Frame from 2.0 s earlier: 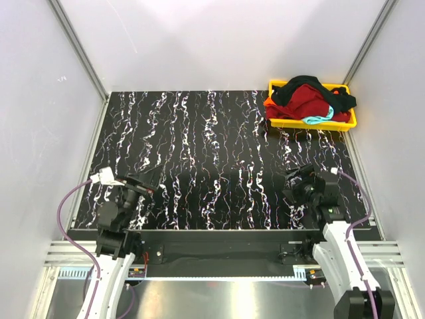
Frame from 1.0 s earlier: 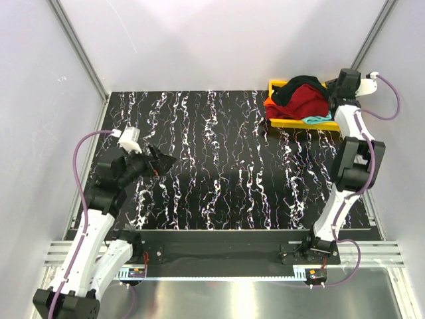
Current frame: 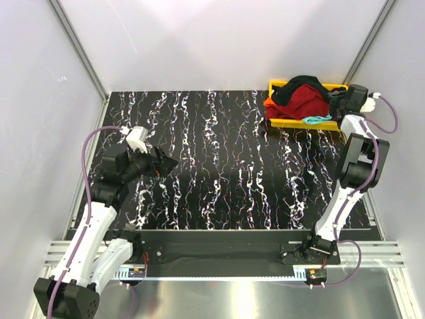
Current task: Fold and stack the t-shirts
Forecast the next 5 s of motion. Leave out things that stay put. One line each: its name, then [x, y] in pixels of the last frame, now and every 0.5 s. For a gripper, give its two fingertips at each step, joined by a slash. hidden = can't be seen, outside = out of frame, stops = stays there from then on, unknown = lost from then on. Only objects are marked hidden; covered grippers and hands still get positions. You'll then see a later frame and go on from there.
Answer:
black t-shirt: [312, 92] [312, 92] [312, 92] [316, 89] [336, 70] [333, 77] [290, 128] [262, 161] [262, 161] [262, 161] [216, 161]
left gripper: [179, 161]/[176, 164] [177, 161]/[175, 164] [177, 161]/[175, 164] [177, 160]/[174, 163] [175, 159]/[173, 162] [175, 159]/[172, 162] [175, 162]/[172, 165] [193, 170]/[189, 175] [223, 182]/[218, 200] [213, 180]/[213, 193] [158, 157]/[155, 161]
right gripper: [329, 94]/[331, 108] [330, 96]/[331, 106] [333, 97]/[334, 102] [340, 81]/[340, 85] [364, 34]/[365, 38] [356, 29]/[359, 34] [294, 94]/[301, 105] [265, 151]/[279, 168] [259, 170]/[276, 181] [247, 158]/[262, 170] [249, 164]/[263, 175]

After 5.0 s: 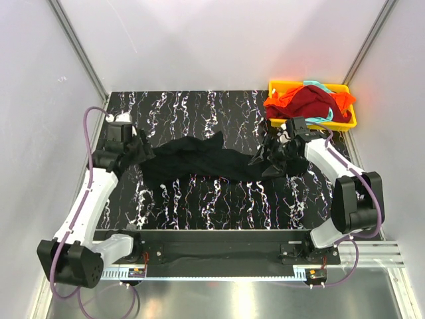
black t-shirt: [212, 161] [212, 162] [212, 163] [212, 163] [221, 170] [222, 178] [220, 177] [217, 174] stops
left gripper: [154, 155]/[150, 158] [167, 151]/[161, 154] [180, 147]/[172, 150] [192, 143]/[183, 146] [171, 179]/[166, 183] [166, 190]/[160, 194] [168, 181]/[157, 187] [170, 169]/[155, 177] [170, 168]/[156, 177] [170, 175]/[156, 187] [171, 181]/[156, 192]
right gripper: [249, 164]/[263, 175] [251, 163]/[263, 171] [253, 163]/[264, 167] [256, 162]/[264, 163] [263, 179]/[270, 181] [264, 199]/[271, 201] [265, 192]/[277, 197] [265, 176]/[284, 185] [224, 184]/[240, 187] [191, 195]/[204, 196] [192, 197]/[201, 198]

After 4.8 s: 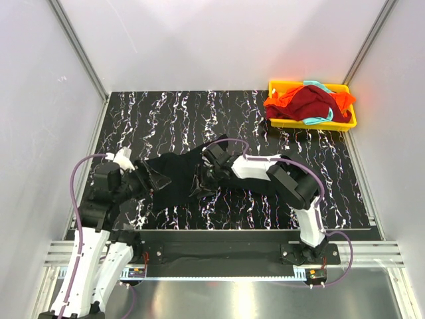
left gripper: [171, 180]/[157, 191] [169, 183]/[155, 193] [175, 205]/[161, 211] [183, 221]/[163, 227] [178, 223]/[163, 232] [182, 220]/[163, 228] [184, 218]/[163, 227] [183, 212]/[165, 219] [181, 201]/[169, 207] [182, 197]/[169, 202] [180, 201]/[168, 206]
right gripper: [190, 196]/[201, 197] [195, 200]/[201, 200] [211, 202]/[224, 204] [234, 183]/[249, 186] [244, 187]/[260, 191] [250, 190]/[265, 194] [250, 187]/[267, 192] [257, 189]/[272, 196] [268, 195]/[279, 203] [268, 196]/[279, 202] [269, 187]/[280, 195]

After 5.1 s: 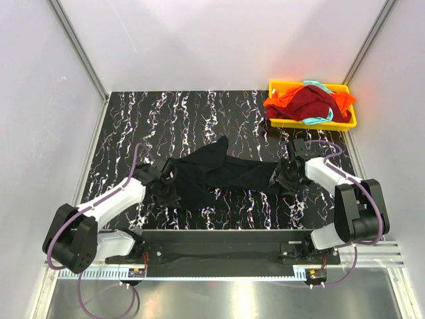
black t-shirt: [211, 175] [211, 175] [211, 175] [211, 175] [211, 175] [211, 175] [212, 174] [213, 171] [208, 148] [186, 107] [156, 169]
left gripper: [179, 202]/[167, 207] [179, 207]/[167, 210] [179, 210]/[167, 213] [180, 211]/[166, 215] [183, 211]/[169, 216] [186, 210]/[174, 215] [187, 203]/[177, 208] [177, 173]/[172, 176] [152, 109]/[149, 112] [87, 92]/[84, 95] [22, 143]/[18, 147]
right gripper: [269, 185]/[281, 193] [273, 187]/[282, 194] [274, 191]/[282, 196] [275, 194]/[282, 198] [275, 195]/[281, 199] [274, 195]/[280, 198] [274, 192]/[278, 195] [271, 180]/[275, 182] [278, 125]/[282, 128] [298, 97]/[300, 102] [309, 131]/[311, 136]

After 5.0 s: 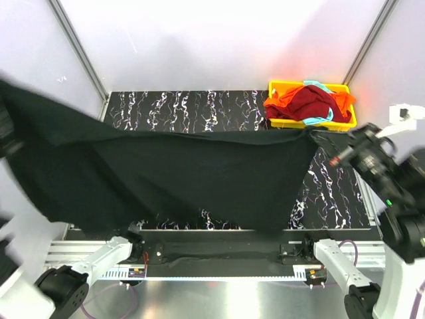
black t-shirt: [156, 169] [215, 178] [222, 170] [222, 171] [223, 175] [223, 177] [223, 180] stops
left gripper: [21, 143]/[17, 148] [168, 81]/[165, 83] [187, 94]/[184, 96] [182, 97]/[179, 100] [175, 112]/[173, 115] [171, 130]/[169, 132] [170, 145]/[167, 147] [168, 156]/[165, 158] [167, 157]/[164, 159] [167, 158]/[164, 160] [169, 167]/[167, 169]
right gripper: [309, 132]/[311, 136] [292, 132]/[296, 135] [303, 129]/[307, 132] [302, 131]/[305, 134] [306, 135]/[309, 138] [306, 141]/[310, 144] [306, 147]/[309, 150] [305, 153]/[309, 155] stops

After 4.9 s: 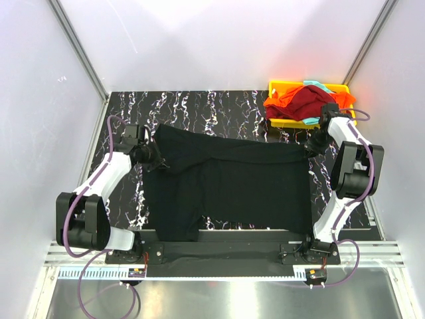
left gripper: [169, 166]/[167, 168] [170, 170]/[166, 172] [169, 169]/[158, 173] [158, 128]/[145, 134] [160, 125]/[149, 131] [161, 127]/[153, 132] [157, 127]/[153, 129] [155, 127]/[149, 132] [164, 145]/[152, 151] [172, 163]/[154, 170] [174, 173]/[156, 178]
right gripper: [305, 155]/[308, 157] [305, 156]/[309, 159] [303, 154]/[314, 162] [305, 133]/[318, 144] [302, 134]/[313, 147] [299, 138]/[309, 150] [299, 140]/[307, 149] [299, 139]/[311, 150] [297, 150]/[310, 158] [296, 159]/[309, 166] [296, 158]/[308, 165]

